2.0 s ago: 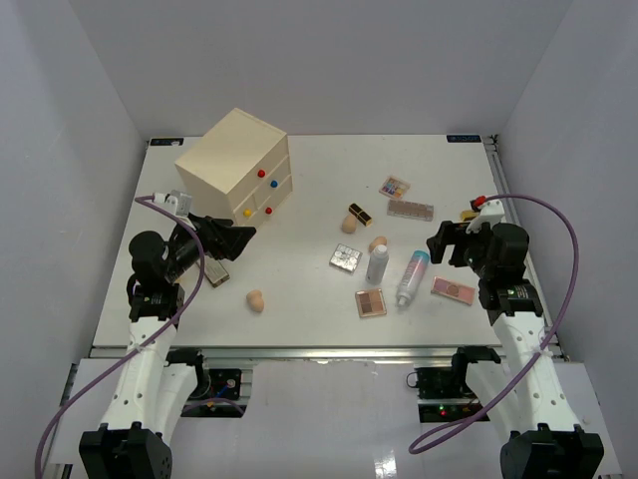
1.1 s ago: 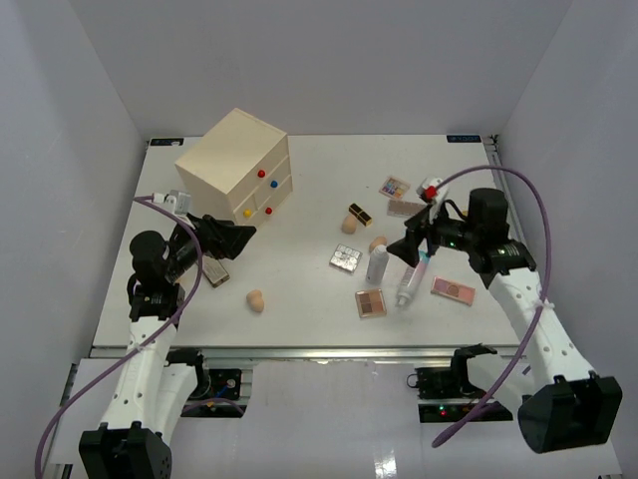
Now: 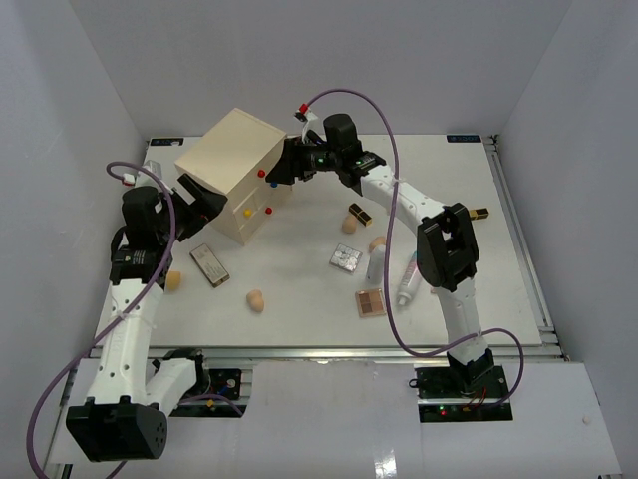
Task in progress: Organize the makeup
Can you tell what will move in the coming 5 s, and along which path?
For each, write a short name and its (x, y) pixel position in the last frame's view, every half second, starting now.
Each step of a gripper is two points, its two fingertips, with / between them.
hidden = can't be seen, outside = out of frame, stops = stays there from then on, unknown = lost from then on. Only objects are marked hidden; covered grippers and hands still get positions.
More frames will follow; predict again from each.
wide drawer with red knob: (242, 164) (242, 164) (242, 164) (242, 163) (251, 168) (263, 175) (273, 179) (283, 181) stops
robot's left gripper: (200, 215)/(224, 197) (201, 216)/(225, 198) (201, 216)/(225, 197) (200, 216)/(224, 197) (185, 181)/(215, 169) (235, 169)/(265, 177) (242, 163)/(265, 172) (246, 162)/(267, 171) (238, 156)/(269, 166) (256, 103)/(293, 110) (339, 212)/(369, 229)
robot's right gripper: (266, 179)/(278, 174) (258, 177)/(269, 174) (254, 177)/(264, 174) (258, 174)/(261, 173) (277, 187)/(280, 186) (281, 189)/(284, 187) (286, 189)/(289, 187) (302, 192)/(305, 191) (307, 205)/(322, 196) (372, 207)/(385, 179) (432, 237)/(456, 220)

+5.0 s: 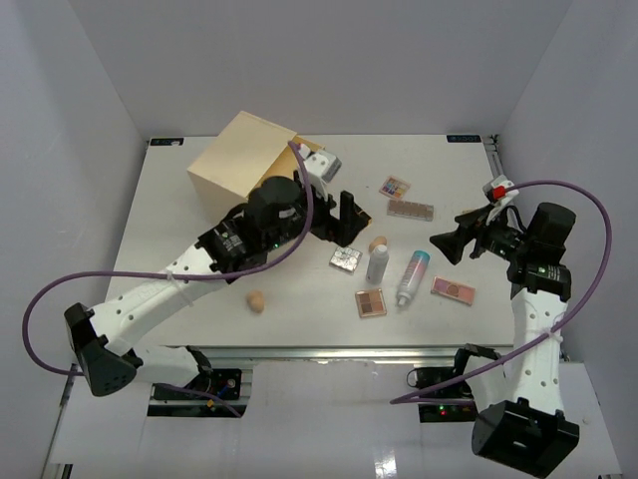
white bottle: (377, 264) (377, 264) (377, 264) (377, 264) hidden hidden hidden hidden hidden hidden (288, 187)
robot's left gripper: (338, 203)/(368, 220) (342, 243)/(373, 259) (344, 266)/(371, 282) (366, 266)/(389, 281) (375, 261)/(394, 273) (382, 262)/(396, 271) (372, 252)/(387, 263) (311, 160)/(333, 166) (275, 159)/(294, 165) (269, 167)/(287, 174) (264, 165)/(295, 176)
robot's right gripper: (430, 236)/(454, 218) (431, 247)/(452, 231) (429, 252)/(447, 234) (428, 253)/(446, 234) (427, 255)/(445, 236) stops

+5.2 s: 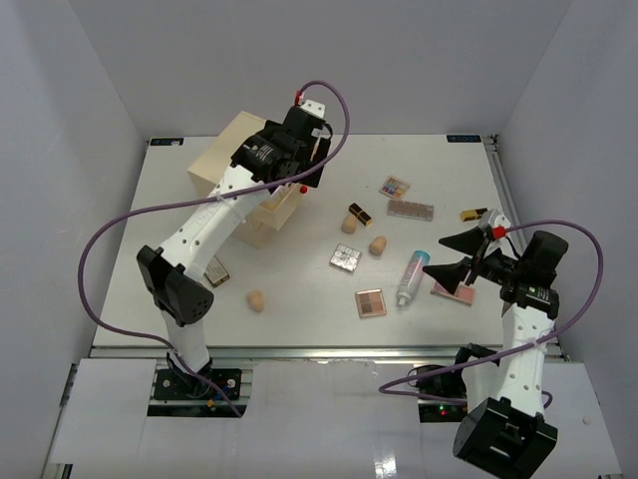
white, pink and teal spray can: (413, 277) (413, 276) (413, 275) (413, 273) (353, 230) (298, 187) (282, 171) stops
robot's left gripper: (271, 162)/(306, 173) (282, 211)/(311, 225) (269, 231)/(296, 245) (263, 237)/(291, 249) (255, 238)/(283, 248) (246, 234)/(275, 243) (238, 236)/(268, 243) (237, 233)/(269, 239) (247, 207)/(283, 214) (230, 132)/(260, 134) (200, 126)/(224, 129)
robot's right gripper: (423, 265)/(439, 240) (429, 302)/(427, 266) (422, 294)/(408, 265) (415, 278)/(407, 263) (401, 251)/(395, 235) (310, 191)/(307, 171) (296, 176)/(288, 160) (298, 171)/(286, 147) (334, 146)/(340, 134) (338, 197)/(338, 197) (322, 187)/(322, 187)

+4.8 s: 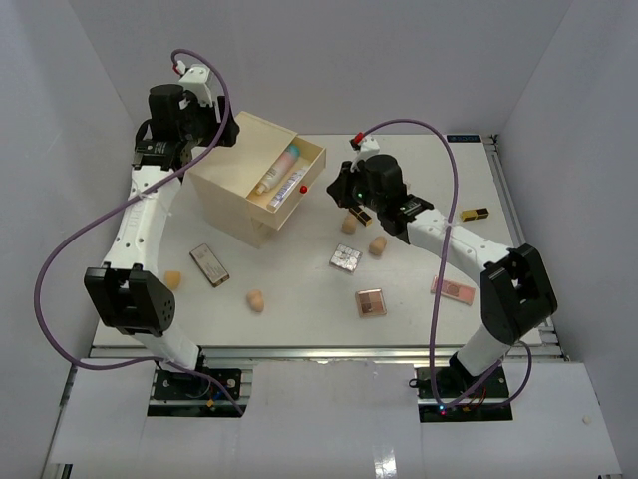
cream drawer cabinet: (247, 178) (247, 178) (240, 174) (229, 170) (223, 166) (230, 163) (248, 171) (249, 171) (257, 173) stops
wide drawer with red knob: (285, 182) (285, 182) (276, 175) (263, 165) (255, 160) (247, 164) (245, 166) (246, 166) (258, 164) stops
small drawer with yellow knob: hidden hidden hidden hidden hidden hidden (224, 198) (225, 198) (239, 202) stops
white bottle: (288, 187) (288, 187) (279, 179) (267, 169) (259, 165) (250, 172) hidden hidden hidden hidden hidden
white, pink and teal spray can: (278, 169) (278, 169) (270, 163) (259, 155) (252, 150) (250, 156) hidden hidden hidden hidden hidden
robot's left gripper: (210, 124)/(236, 127) (200, 135)/(221, 137) (210, 136)/(227, 140) (200, 130)/(218, 135) (200, 126)/(219, 130) (210, 117)/(228, 124) (246, 120)/(261, 130) (245, 118)/(262, 128) (243, 119)/(262, 125) (238, 114)/(259, 118) (221, 119)/(243, 124)
robot's right gripper: (328, 189)/(328, 189) (316, 187)/(316, 187) (295, 180)/(295, 180) (283, 169)/(283, 169) (279, 170)/(279, 170) (263, 185)/(264, 184) (250, 188)/(253, 185) (274, 183)/(279, 177) (306, 186)/(317, 173) (316, 211)/(321, 192) (322, 227)/(325, 208)

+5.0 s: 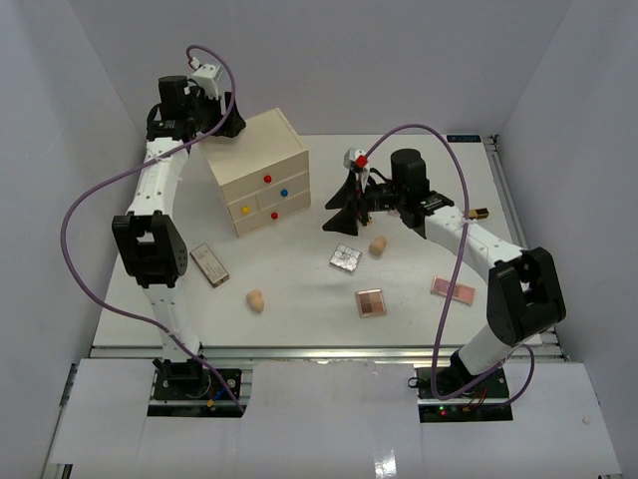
small drawer with yellow knob: (239, 202) (240, 204) (249, 213) (251, 214) (251, 214) (251, 214) (251, 213) (253, 213) (270, 224) (276, 228) (278, 230)
robot's left gripper: (221, 118)/(244, 123) (225, 129)/(242, 133) (225, 140)/(243, 145) (220, 141)/(245, 142) (193, 136)/(225, 134) (194, 181)/(225, 178) (190, 202)/(222, 197) (192, 208)/(222, 203) (201, 211)/(230, 205) (209, 220)/(235, 212) (230, 249)/(253, 242)
robot's right gripper: (322, 226)/(325, 207) (323, 233)/(326, 214) (313, 228)/(320, 209) (289, 227)/(304, 218) (271, 222)/(284, 219) (263, 226)/(274, 226) (256, 222)/(266, 223) (256, 221)/(260, 222) (286, 238)/(289, 238) (297, 243)/(306, 243) (325, 244)/(330, 233)

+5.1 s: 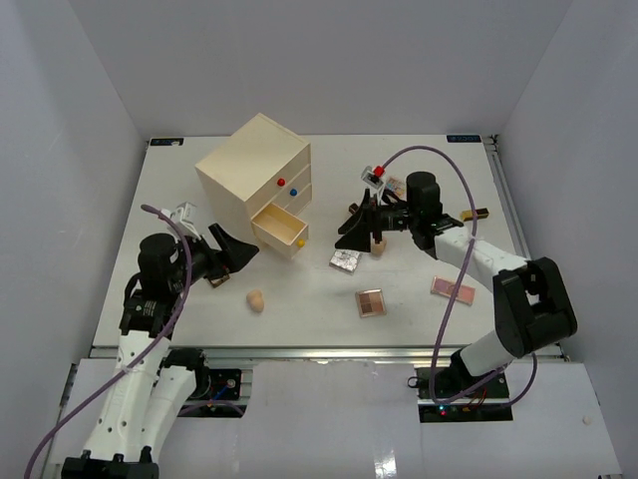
beige makeup sponge: (255, 300) (255, 300) (255, 300) hidden (277, 276) hidden hidden hidden hidden hidden (264, 223)
robot's left gripper: (236, 254)/(258, 248) (260, 309)/(291, 301) (239, 304)/(262, 294) (252, 301)/(257, 299) (269, 287)/(270, 287) (284, 228)/(286, 228) (276, 217)/(278, 218) (259, 210)/(283, 218) (268, 205)/(303, 213) (268, 229)/(301, 238) (246, 254)/(276, 260)
robot's right gripper: (333, 245)/(337, 232) (373, 249)/(378, 225) (376, 256)/(380, 231) (378, 255)/(382, 231) (380, 254)/(384, 230) (380, 253)/(384, 229) (381, 253)/(385, 228) (382, 252)/(386, 228) (382, 240)/(394, 226) (374, 246)/(391, 245) (375, 245)/(378, 245)

